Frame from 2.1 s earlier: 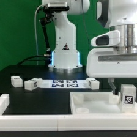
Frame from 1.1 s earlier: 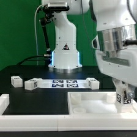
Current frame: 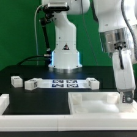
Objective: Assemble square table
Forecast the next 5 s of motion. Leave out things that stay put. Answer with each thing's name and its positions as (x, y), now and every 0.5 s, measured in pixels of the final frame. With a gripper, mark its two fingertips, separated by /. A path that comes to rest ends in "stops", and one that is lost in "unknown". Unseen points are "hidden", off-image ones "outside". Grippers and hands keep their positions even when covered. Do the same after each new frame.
gripper: (129, 91)/(130, 100) (127, 74)/(129, 80) (126, 74)/(130, 80) (120, 67)/(133, 70) (114, 71)/(134, 71) (107, 76)/(129, 75) (103, 79)/(124, 76) (98, 81)/(115, 77) (88, 79)/(105, 76) (86, 77)/(103, 74) (88, 79)/(105, 77)

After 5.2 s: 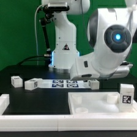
white table leg with tags: (93, 83) (93, 83) (93, 83) (93, 78) (91, 69) (88, 61) (85, 60) (80, 64) (75, 65) (71, 67) (82, 62)
gripper: (87, 81)/(104, 79) (88, 83)/(104, 81) (92, 83)/(99, 82) (91, 82)/(98, 81) (86, 61)/(94, 60) (85, 61)/(93, 60) (81, 54)/(91, 53) (74, 56)/(85, 56) (64, 54)/(76, 55) (62, 57)/(74, 58) (86, 47)/(98, 47)

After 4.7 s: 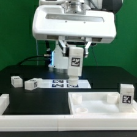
white table leg with tags: (75, 65) (87, 60) (82, 69) (77, 82) (84, 88) (82, 94) (81, 98) stops
gripper: (66, 56)/(78, 57) (84, 48)/(97, 48) (63, 64)/(75, 64) (72, 74)/(84, 73) (77, 81)/(88, 80) (75, 84)/(86, 83) (74, 91)/(85, 90) (74, 91)/(88, 90) (68, 92)/(94, 90) (72, 88)/(98, 85) (78, 88)/(103, 82)

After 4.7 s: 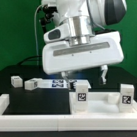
gripper: (72, 88)/(98, 85) (78, 88)/(103, 82) (70, 88)/(96, 84) (68, 91)/(94, 87) (76, 90)/(87, 89) (79, 90)/(85, 91) (83, 90)/(87, 93) (77, 91)/(97, 91) (71, 93)/(98, 91) (74, 94)/(90, 92) (75, 93)/(86, 93)

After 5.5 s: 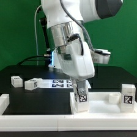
white table leg with tags: (82, 99) (83, 99) (83, 99) (82, 99) (81, 99) (84, 99) (84, 99) (84, 99) (84, 99) (82, 99) (83, 98)
gripper: (79, 92)/(81, 94) (78, 92)/(92, 94) (73, 94)/(97, 93) (77, 94)/(92, 92) (77, 93)/(87, 93) (85, 92)/(87, 95) (77, 91)/(93, 94) (74, 92)/(98, 92) (72, 95)/(98, 92) (77, 94)/(88, 94) (84, 93)/(91, 95)

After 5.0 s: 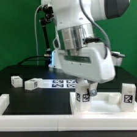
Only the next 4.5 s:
white table leg with tags: (128, 98) (128, 98) (127, 98) (127, 98) (127, 98) (125, 99) (124, 99) stops
white table leg with tags: (83, 98) (84, 98) (83, 98) (83, 98) (83, 98) (80, 98) (79, 98) stops
gripper: (84, 93)/(91, 95) (89, 93)/(91, 96) (81, 94)/(94, 98) (77, 95)/(98, 96) (72, 94)/(98, 92) (75, 94)/(86, 94) (73, 93)/(84, 94) (70, 92)/(88, 94) (78, 76)/(102, 76) (78, 77)/(101, 77)

